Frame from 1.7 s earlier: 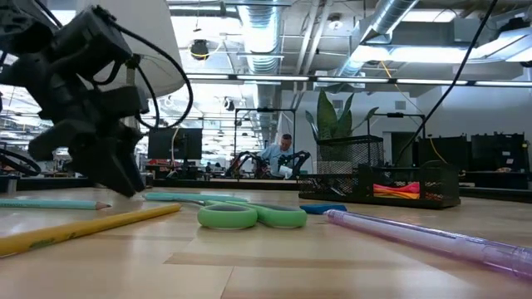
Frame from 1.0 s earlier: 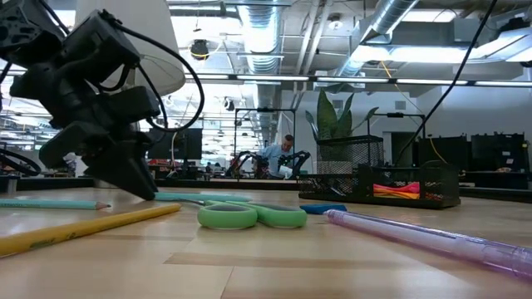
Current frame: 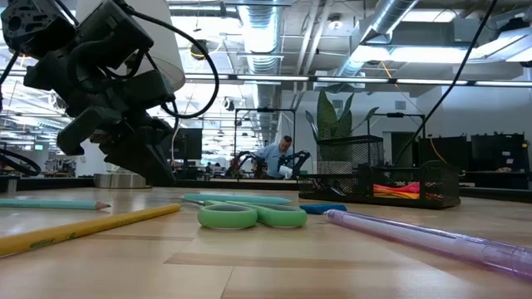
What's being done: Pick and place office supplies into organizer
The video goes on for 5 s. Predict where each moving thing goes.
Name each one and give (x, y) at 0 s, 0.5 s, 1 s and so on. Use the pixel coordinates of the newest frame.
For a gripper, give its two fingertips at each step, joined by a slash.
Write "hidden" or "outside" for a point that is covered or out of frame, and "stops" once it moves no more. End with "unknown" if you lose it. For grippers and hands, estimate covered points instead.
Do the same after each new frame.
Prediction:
teal pen: (236, 199) (237, 199) (238, 199) (246, 199) (249, 199) (268, 190) (298, 163) (313, 127) (326, 109) (326, 119) (329, 137)
robot's left gripper: (174, 184)/(173, 184) (176, 182)/(170, 185) (181, 196)/(176, 199) (184, 212)/(180, 216) (180, 215)/(178, 217) (196, 206)/(196, 206) (267, 138)/(267, 138) (290, 73)/(290, 73) (292, 91)/(292, 91) (294, 93)/(294, 93) (308, 111)/(308, 111)

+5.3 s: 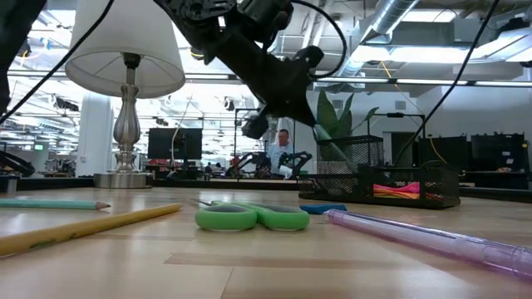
teal pen: (336, 149) (343, 139) (343, 157) stops
teal pencil: (46, 203) (46, 203) (46, 203) (46, 203) (46, 203) (46, 203) (46, 203) (46, 203) (46, 203) (43, 203) (53, 195)
robot's left gripper: (314, 123)/(314, 123) (321, 114)/(319, 117) (310, 95)/(304, 108) (228, 34)/(226, 45) (160, 69)/(158, 65) (121, 159)/(114, 159) (68, 166)/(51, 165) outside outside outside outside
robot's right gripper: outside outside outside outside (391, 42)/(396, 60) (378, 54)/(381, 75) (340, 82)/(348, 97) (338, 84)/(344, 98) (329, 89)/(335, 100) (335, 103)/(341, 113) (335, 103)/(341, 113)

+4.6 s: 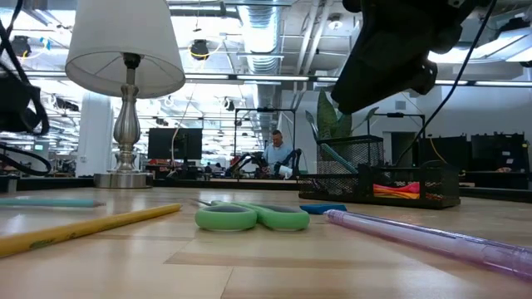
teal pencil: (42, 203) (56, 193) (70, 183) (84, 178) (90, 187) (92, 193) (94, 194) (97, 193) (150, 194) (356, 56) (357, 90)
robot's left gripper: outside outside outside outside outside outside outside (8, 183)/outside (44, 158)/(20, 161) (53, 157)/(37, 162) (66, 154)/(55, 158)
robot's right gripper: (335, 103)/(341, 113) (335, 103)/(341, 113) (333, 102)/(338, 111) (258, 56)/(264, 67) (154, 110)/(167, 113) (117, 193)/(143, 183) (111, 204)/(127, 200) (119, 202)/(123, 202) (187, 194)/(188, 194) (348, 65)/(348, 65) (368, 92)/(368, 92)

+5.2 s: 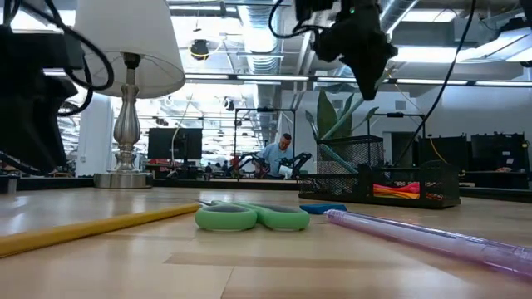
teal pencil: (357, 104) (361, 91) (378, 88) (390, 119) (389, 127) (382, 145) stops
robot's left gripper: (62, 165)/(51, 171) (52, 199)/(42, 206) (55, 198)/(45, 205) (55, 197)/(45, 204) (55, 197)/(44, 204) (55, 197)/(44, 204) (55, 198)/(45, 204) (70, 190)/(59, 192) (148, 117)/(138, 113) (172, 134)/(167, 131) (176, 144)/(172, 145)
robot's right gripper: (369, 98)/(370, 98) (377, 83)/(378, 83) (391, 76)/(392, 77) (408, 107)/(409, 107) (402, 124)/(403, 124) (402, 141)/(404, 142) (368, 105)/(371, 110) (384, 10)/(386, 23) (398, 35)/(402, 43) (398, 84)/(401, 84) (284, 112)/(298, 121)

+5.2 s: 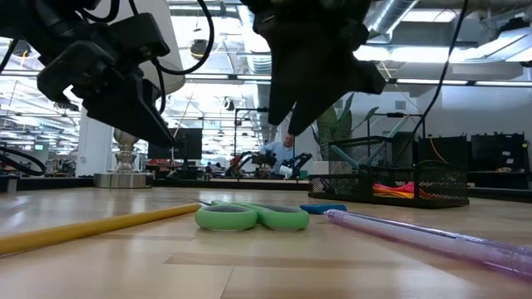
green-handled scissors: (246, 213) (246, 213) (250, 213) (255, 214) (251, 209) (244, 205) (238, 203) (231, 187) (225, 187) (209, 209) (209, 209)
yellow pencil: (93, 227) (93, 227) (93, 227) (88, 226) (83, 225) (81, 224) (81, 224) (81, 224) (79, 224) stops
robot's left gripper: (175, 146)/(170, 146) (163, 156)/(159, 157) (160, 159)/(157, 160) (160, 159)/(157, 160) (163, 157)/(160, 158) (183, 123)/(172, 120) (177, 134)/(157, 137) (197, 180)/(180, 194) (221, 157)/(207, 167) (214, 160)/(192, 167) (189, 160)/(152, 170)
robot's right gripper: (277, 126)/(293, 134) (292, 185)/(310, 191) (281, 190)/(299, 195) (296, 238)/(312, 239) (290, 229)/(291, 229) (268, 197)/(269, 197) (277, 207)/(277, 207) (258, 198)/(258, 198) (227, 186)/(227, 186) (238, 177)/(238, 177) (225, 164)/(231, 166)

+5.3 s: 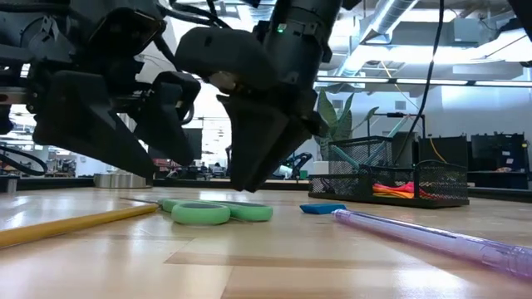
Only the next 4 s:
green-handled scissors: (209, 209) (214, 203) (218, 197) (210, 183) (185, 159) (162, 134) (138, 99) (124, 96) (123, 74)
robot's left gripper: (188, 163)/(153, 173) (183, 171)/(148, 181) (173, 178)/(138, 188) (194, 129)/(167, 143) (177, 121)/(144, 135) (169, 107)/(132, 121) (170, 83)/(142, 101) (175, 86)/(172, 88) (179, 72)/(178, 74)
robot's right gripper: (237, 188)/(247, 189) (239, 216)/(250, 216) (252, 220)/(254, 220) (224, 184)/(225, 185) (214, 175)/(215, 176) (189, 148)/(191, 149) (172, 122)/(174, 123) (159, 110)/(168, 121) (233, 73)/(241, 84)

